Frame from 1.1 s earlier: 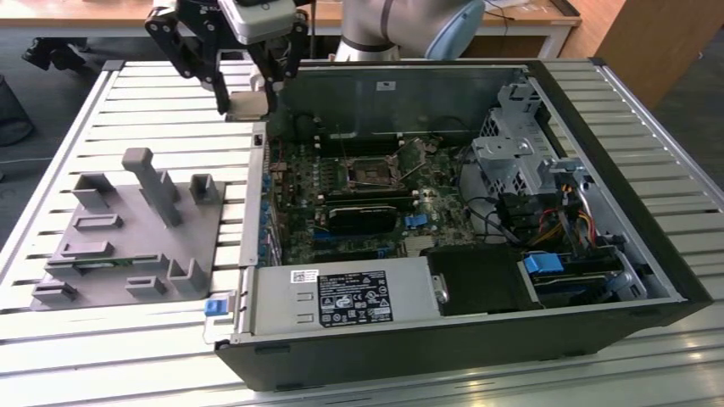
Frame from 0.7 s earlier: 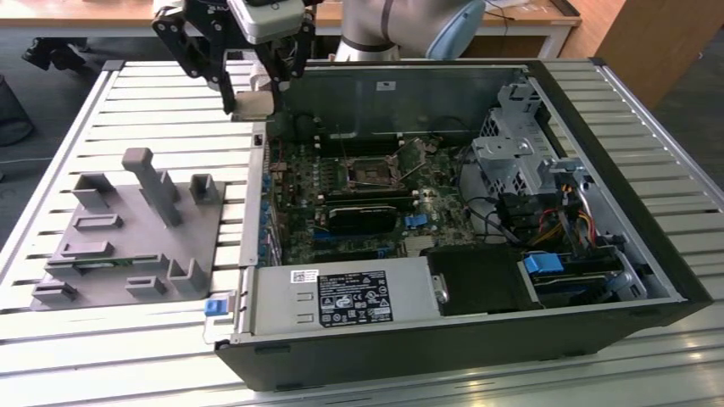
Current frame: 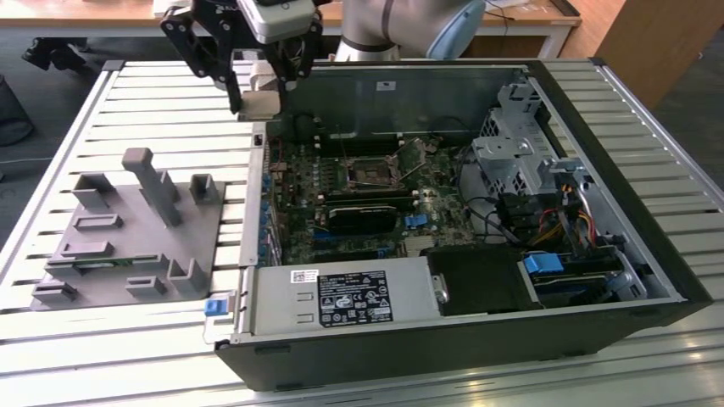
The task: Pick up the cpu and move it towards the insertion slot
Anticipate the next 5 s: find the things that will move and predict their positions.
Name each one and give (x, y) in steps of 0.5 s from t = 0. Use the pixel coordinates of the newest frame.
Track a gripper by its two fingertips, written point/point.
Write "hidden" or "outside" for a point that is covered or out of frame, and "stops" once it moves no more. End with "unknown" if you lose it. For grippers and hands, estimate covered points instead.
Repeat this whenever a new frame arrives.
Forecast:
square silver CPU: (259, 105) (264, 105) (269, 104) (274, 104) (279, 104) (283, 104) (289, 103) (295, 101) (301, 100) (308, 99) (312, 97)
gripper: (282, 105)/(241, 105) (287, 105)/(246, 105) (292, 104)/(251, 104) (296, 104)/(255, 104) (300, 104)/(259, 104) (304, 104)/(263, 104) (309, 104)/(268, 104) (317, 103)/(276, 103) (324, 102)/(284, 102) (328, 100)/(289, 99) (333, 96)/(293, 96)

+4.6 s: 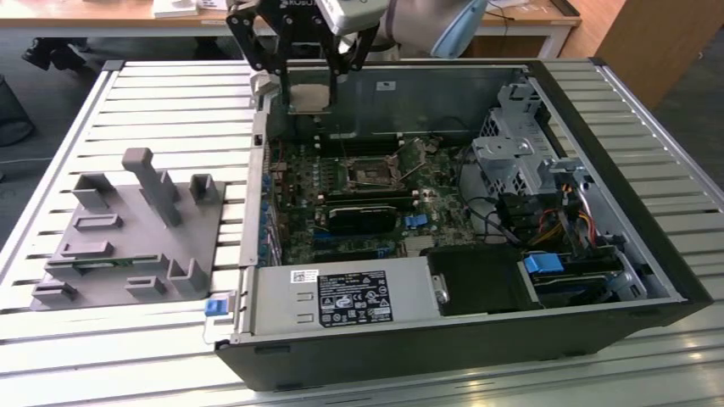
square silver CPU: (309, 98) (313, 96) (317, 94) (322, 92) (330, 90) (340, 87) (350, 83) (356, 79) (362, 76) (366, 74) (375, 74)
gripper: (330, 99)/(290, 98) (333, 96)/(294, 96) (337, 93)/(298, 93) (342, 91)/(303, 91) (350, 90)/(312, 90) (361, 88)/(323, 88) (369, 84)/(333, 84) (375, 80)/(339, 80) (379, 77)/(344, 77) (384, 75)/(350, 75) (393, 75)/(358, 74)

